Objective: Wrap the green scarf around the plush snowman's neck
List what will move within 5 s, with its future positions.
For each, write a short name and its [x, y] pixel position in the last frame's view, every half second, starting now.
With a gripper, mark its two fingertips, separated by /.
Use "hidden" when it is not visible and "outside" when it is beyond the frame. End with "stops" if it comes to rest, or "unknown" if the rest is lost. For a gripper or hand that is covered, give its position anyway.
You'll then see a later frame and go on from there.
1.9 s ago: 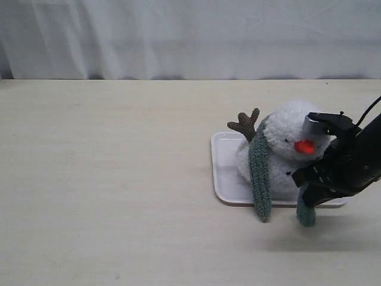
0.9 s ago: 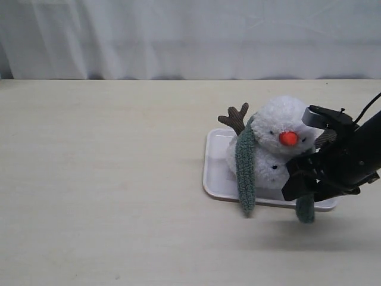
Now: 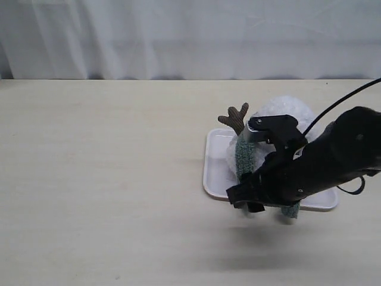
green scarf: [267, 166] [267, 166] [266, 164] [271, 166] [283, 167] [289, 169] [289, 168] [290, 166] [291, 165] [288, 165] [285, 165]
white plush snowman: [275, 142] [275, 142] [274, 141] [276, 144] [280, 147] [284, 151] [285, 149] [287, 149] [288, 147] [286, 146] [283, 146]
white rectangular tray: [269, 169] [269, 169] [269, 169] [269, 169] [273, 171] [276, 174] [276, 174] [278, 173] [279, 172] [278, 171] [276, 170]
robot's right gripper: [233, 201]/[262, 194] [233, 197]/[261, 191] [234, 191]/[250, 187] [251, 201]/[253, 200] [296, 204]/[298, 202] [303, 216]/[317, 205] [296, 217]/[331, 202] [282, 207]/[313, 197] [286, 214]/[316, 204] [300, 204]/[303, 203] [276, 202]/[278, 201]

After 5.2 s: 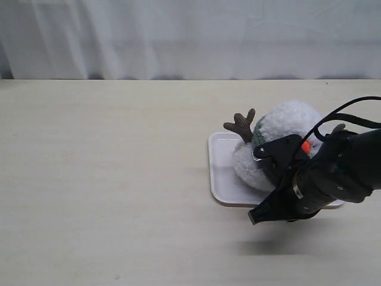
robot's right gripper: [279, 208]/[282, 207] [281, 213]/[284, 212] [281, 213]/[284, 212] [282, 224]/[317, 208] [278, 216]/[315, 202] [303, 157]/[333, 150] outside outside stops

